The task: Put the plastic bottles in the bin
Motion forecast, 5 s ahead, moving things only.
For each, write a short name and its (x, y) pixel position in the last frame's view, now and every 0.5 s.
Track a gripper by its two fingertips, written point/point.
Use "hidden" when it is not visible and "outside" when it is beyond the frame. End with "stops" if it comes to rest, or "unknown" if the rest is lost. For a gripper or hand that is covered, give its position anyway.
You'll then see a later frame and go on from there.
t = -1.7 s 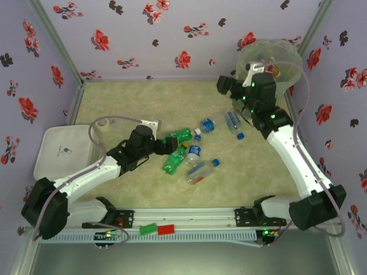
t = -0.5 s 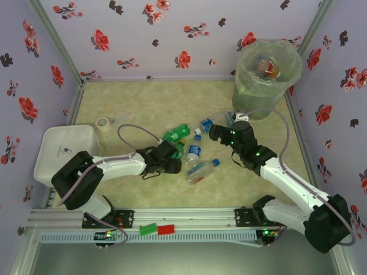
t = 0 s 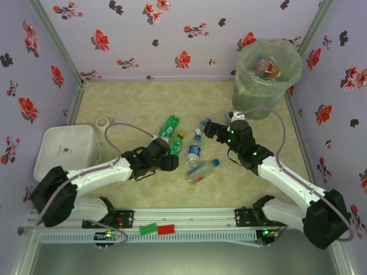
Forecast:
green bottle with yellow cap: (175, 149) (179, 133) (183, 117) (196, 102) (215, 87) (238, 70) (267, 55) (253, 67) stops
robot's left gripper: (164, 159)/(176, 160) (171, 129)/(182, 130) (179, 121)/(189, 122) (179, 122)/(192, 124) (170, 124)/(188, 127) (168, 131)/(186, 137) (140, 136)/(159, 134) (138, 137)/(157, 134) (143, 126)/(162, 125) (154, 127)/(172, 127) (159, 133)/(176, 135)
robot's right gripper: (209, 124)/(227, 128) (193, 104)/(209, 106) (183, 106)/(195, 109) (180, 108)/(187, 109) (192, 101)/(201, 102) (237, 61)/(248, 64) (270, 47)/(279, 53) (265, 51)/(280, 65) (265, 60)/(284, 71) (232, 98)/(252, 104) (225, 116)/(243, 122)

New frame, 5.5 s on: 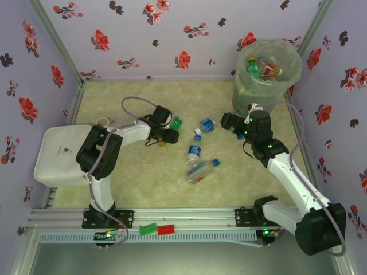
green bottle with yellow cap: (171, 131) (175, 118) (179, 106) (183, 110) (188, 113) (209, 96) (230, 83) (251, 77) (272, 72) (276, 75) (278, 77)
robot's left gripper: (164, 135)/(175, 138) (166, 130)/(175, 131) (176, 114)/(184, 115) (185, 119)/(193, 122) (186, 122)/(194, 126) (178, 123)/(193, 129) (151, 131)/(167, 128) (149, 136)/(163, 130) (148, 136)/(163, 130) (151, 137)/(166, 132) (168, 136)/(185, 137)
robot's right gripper: (226, 116)/(244, 122) (220, 117)/(235, 123) (203, 115)/(215, 118) (188, 109)/(200, 109) (184, 108)/(192, 108) (187, 102)/(195, 102) (241, 56)/(254, 58) (271, 46)/(285, 48) (267, 53)/(288, 56) (253, 46)/(279, 49) (214, 106)/(234, 108)

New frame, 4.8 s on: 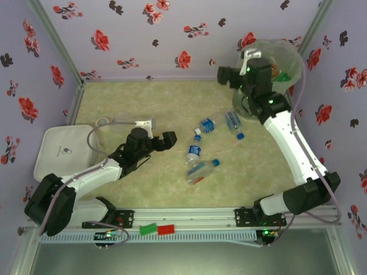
blue-label bottle with blue cap: (194, 151) (194, 151) (194, 151) (193, 151) (192, 150) (190, 150) (187, 131) (191, 122) (197, 119) (222, 91) (259, 63)
robot's left gripper: (159, 135)/(175, 133) (175, 142)/(192, 145) (185, 152)/(202, 155) (183, 156)/(198, 159) (183, 155)/(196, 158) (182, 156)/(193, 159) (180, 137)/(190, 139) (187, 131)/(195, 134) (187, 131)/(201, 135) (183, 130)/(197, 133) (166, 131)/(182, 129)
robot's right gripper: (224, 68)/(248, 70) (220, 125)/(240, 130) (221, 121)/(240, 127) (221, 122)/(240, 128) (220, 122)/(239, 129) (217, 123)/(235, 129) (193, 116)/(207, 121) (180, 116)/(191, 119) (184, 116)/(191, 118) (209, 91)/(217, 93) (257, 45)/(268, 49)

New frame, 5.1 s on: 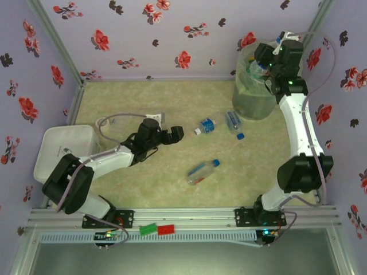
blue-label bottle with blue cap: (266, 58) (262, 62) (270, 66) (276, 69) (276, 69) (276, 69) (276, 69) (276, 69) (276, 69) hidden hidden
clear bottle with pale blue label: (234, 124) (234, 124) (234, 124) (234, 124) (234, 124) (234, 124) (233, 124) (232, 124) (231, 121) (242, 100) (263, 64)
robot's right gripper: (261, 47)/(271, 51) (260, 45)/(275, 55) (261, 51)/(280, 61) (244, 71)/(265, 77) (225, 118)/(245, 119) (228, 129)/(245, 127) (228, 129)/(242, 126) (229, 127)/(238, 126) (228, 129)/(237, 128) (231, 101)/(241, 101) (258, 68)/(268, 70)

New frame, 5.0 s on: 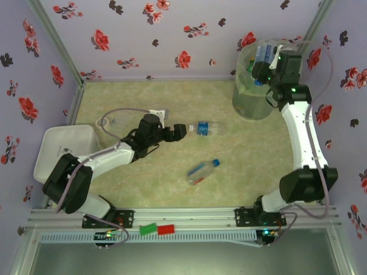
blue-label bottle with white cap: (207, 128) (207, 128) (207, 127) (207, 128) (207, 128) (212, 134) (212, 129) (214, 130) (213, 127) (211, 123) (209, 120)
clear bottle with pale blue label: (263, 64) (267, 60) (269, 58) stops
robot's left gripper: (168, 128)/(185, 127) (163, 133)/(180, 133) (168, 122)/(185, 123) (187, 106)/(202, 113) (195, 116)/(208, 122) (195, 135)/(208, 143) (198, 131)/(211, 141) (203, 133)/(210, 138) (196, 124)/(204, 127) (199, 125)/(205, 127) (201, 127)/(207, 130)
robot's right gripper: (258, 67)/(268, 70) (260, 52)/(272, 59) (259, 55)/(278, 65) (247, 92)/(267, 100) (235, 129)/(251, 137) (233, 126)/(249, 134) (232, 125)/(248, 134) (230, 123)/(245, 133) (223, 114)/(235, 123) (209, 108)/(221, 114) (208, 107)/(213, 110)

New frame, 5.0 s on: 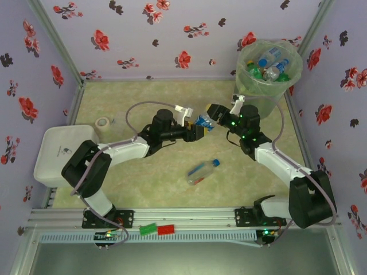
blue-label bottle with white cap: (209, 120) (210, 119) (229, 91) (262, 60) (261, 55) (253, 59) (250, 59) stops
clear bottle with red-blue label: (202, 171) (202, 171) (202, 171) (202, 171) (202, 171) (202, 171) (202, 171) (202, 171) (203, 171) (203, 169) (205, 151)
robot's left gripper: (201, 127)/(207, 130) (196, 119)/(208, 124) (164, 112)/(180, 116) (161, 132)/(177, 133) (163, 132)/(179, 133) (166, 134)/(182, 135) (170, 134)/(185, 137) (180, 144)/(196, 153) (188, 167)/(203, 179) (190, 172)/(198, 181) (197, 142)/(205, 147)
robot's right gripper: (208, 107)/(213, 110) (206, 110)/(212, 112) (230, 74)/(238, 78) (274, 45)/(282, 52) (267, 41)/(274, 47) (255, 48)/(269, 54) (259, 39)/(281, 48) (236, 90)/(255, 97) (228, 124)/(247, 130) (234, 124)/(253, 132) (226, 119)/(243, 125)

